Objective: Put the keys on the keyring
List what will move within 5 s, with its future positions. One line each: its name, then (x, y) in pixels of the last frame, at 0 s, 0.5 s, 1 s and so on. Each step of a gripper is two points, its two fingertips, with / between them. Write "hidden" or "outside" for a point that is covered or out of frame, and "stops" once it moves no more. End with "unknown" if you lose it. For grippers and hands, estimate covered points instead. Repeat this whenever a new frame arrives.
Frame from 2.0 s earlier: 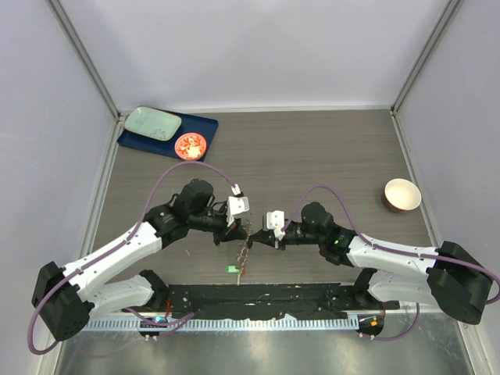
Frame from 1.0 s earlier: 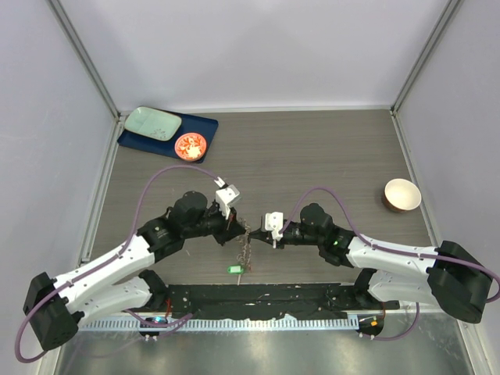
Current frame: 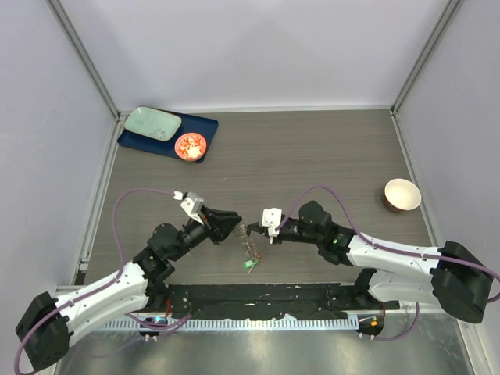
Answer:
robot's left gripper: (237, 212)/(240, 216) (231, 212)/(239, 219) (240, 217)/(246, 230) (253, 218)/(254, 227) (254, 223)/(255, 229) (255, 224)/(255, 228) (254, 222)/(254, 222) (246, 217)/(246, 217) (240, 212)/(240, 213) (233, 209)/(237, 214) (246, 218)/(249, 229)
robot's right gripper: (248, 227)/(248, 227) (251, 220)/(251, 220) (257, 223)/(257, 223) (258, 224)/(258, 224) (258, 225)/(258, 225) (258, 225)/(258, 225) (258, 223)/(258, 223) (253, 224)/(253, 224) (247, 221)/(247, 221) (253, 223)/(253, 223) (254, 227)/(254, 227)

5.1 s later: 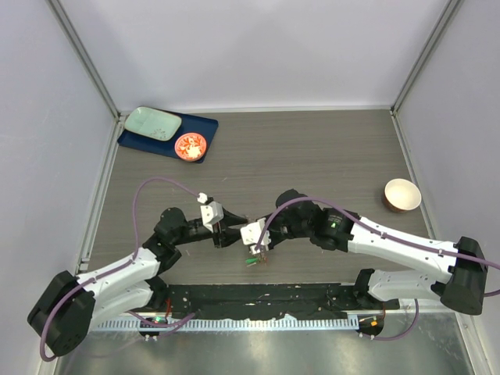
large metal keyring disc: (255, 236) (254, 236) (253, 236) (250, 237) (245, 232) (245, 231) (254, 234) (257, 235) (257, 234) (256, 233) (251, 230)
key with green tag: (252, 262) (252, 263) (251, 264) (250, 264) (242, 261) (237, 263) (240, 263) (244, 262) (244, 261) (244, 260) (235, 258)
key with red tag: (264, 259) (262, 260) (261, 260) (255, 262) (246, 259) (240, 257) (251, 261) (255, 263) (254, 262) (254, 260) (244, 257)
robot's left gripper: (247, 221)/(250, 231) (251, 228)/(252, 230) (250, 228)/(250, 228) (246, 225)/(246, 225) (241, 217)/(241, 217) (235, 209)/(239, 214) (233, 206)/(241, 218) (251, 219)/(253, 232) (255, 227)/(255, 230) (253, 224)/(253, 224) (245, 208)/(245, 208)

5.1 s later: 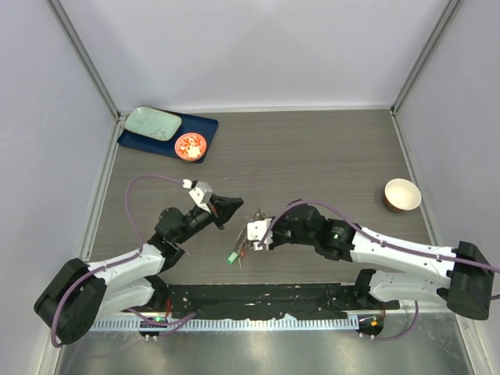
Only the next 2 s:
large metal keyring disc: (249, 230) (260, 200) (275, 176) (294, 198) (294, 198)
key with green tag: (233, 258) (249, 212) (268, 172) (274, 180) (274, 180)
key with red tag: (241, 256) (252, 218) (263, 184) (263, 195) (263, 195)
robot's left gripper: (241, 199)/(242, 200) (201, 162)/(227, 168) (187, 177)/(213, 177) (178, 200)/(202, 194) (133, 200)/(159, 189)
robot's right gripper: (258, 225)/(258, 225) (265, 163)/(265, 163) (278, 178)/(278, 178) (281, 211)/(294, 206) (318, 174)/(346, 173)

